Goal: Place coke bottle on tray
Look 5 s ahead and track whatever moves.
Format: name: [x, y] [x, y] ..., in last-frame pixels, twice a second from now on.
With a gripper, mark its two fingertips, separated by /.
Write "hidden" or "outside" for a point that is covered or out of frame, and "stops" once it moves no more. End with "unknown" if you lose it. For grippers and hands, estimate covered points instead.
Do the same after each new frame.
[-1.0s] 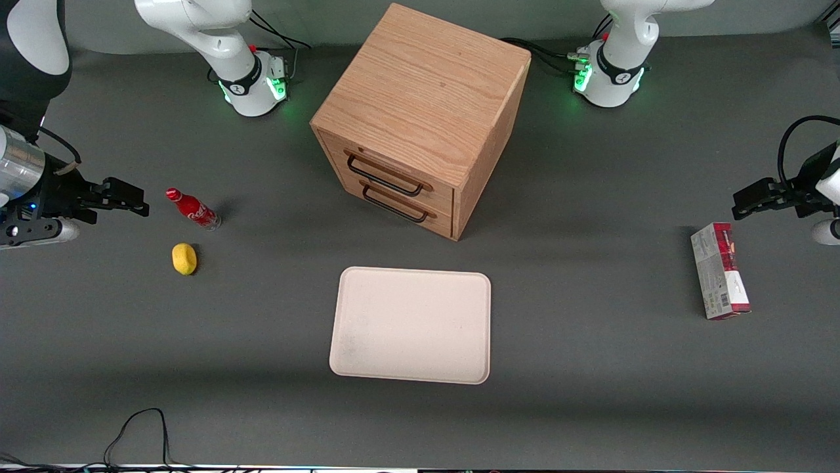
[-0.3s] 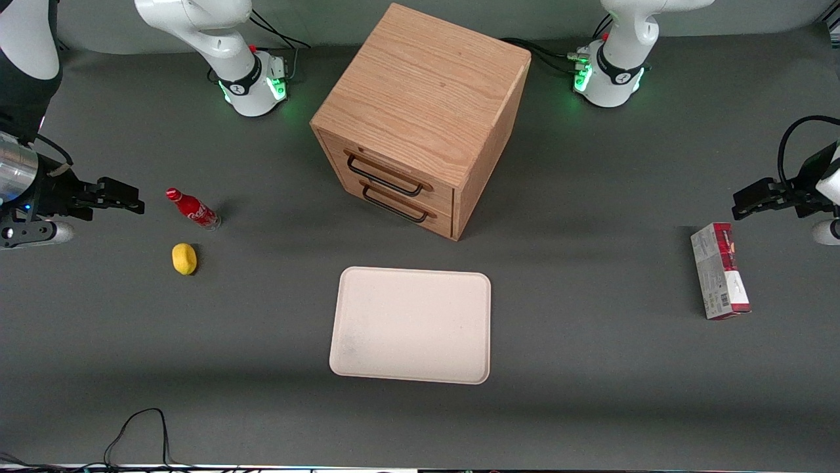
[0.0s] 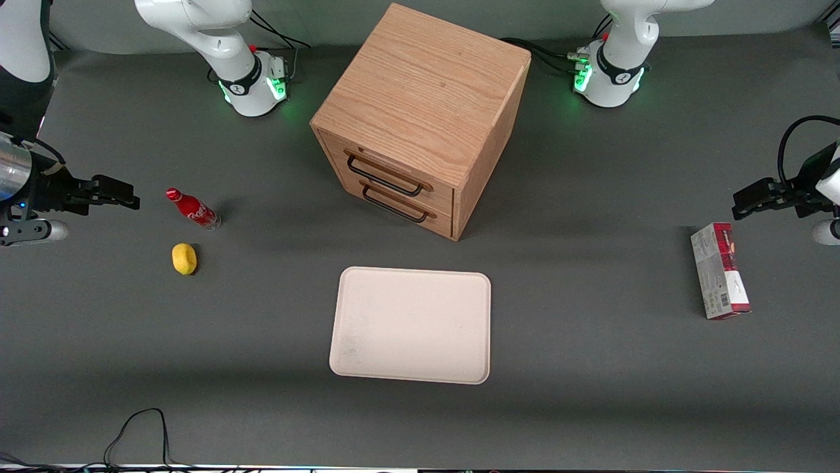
red coke bottle: [194, 209] [194, 209] [194, 209] [194, 209] [194, 209] [196, 209] [182, 210] [141, 207] [129, 225] [194, 275] [301, 334]
gripper: [91, 210]/[137, 205] [82, 161]/[127, 156] [97, 155]/[140, 150] [139, 186]/[175, 183] [159, 196]/[193, 193] [167, 197]/[189, 195] [172, 197]/[183, 196] [122, 188]/[136, 187] [77, 207]/[94, 206] [176, 272]/[191, 275] [297, 326]/[309, 332]

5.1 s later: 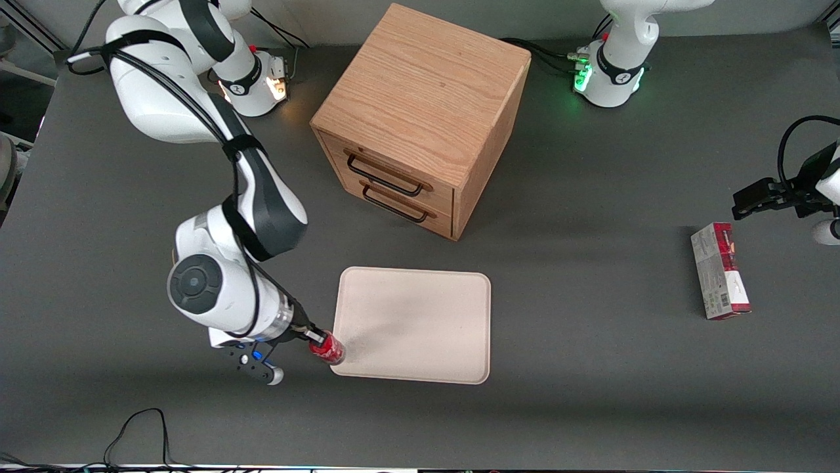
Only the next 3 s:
red coke bottle: [327, 348] [346, 350] [351, 353] stops
gripper: [310, 329]/[321, 336] [340, 331]/[351, 338] [341, 334]/[352, 340] [325, 330]/[358, 349] [319, 333]/[353, 353] [269, 314]/[308, 330] [155, 256]/[199, 256]

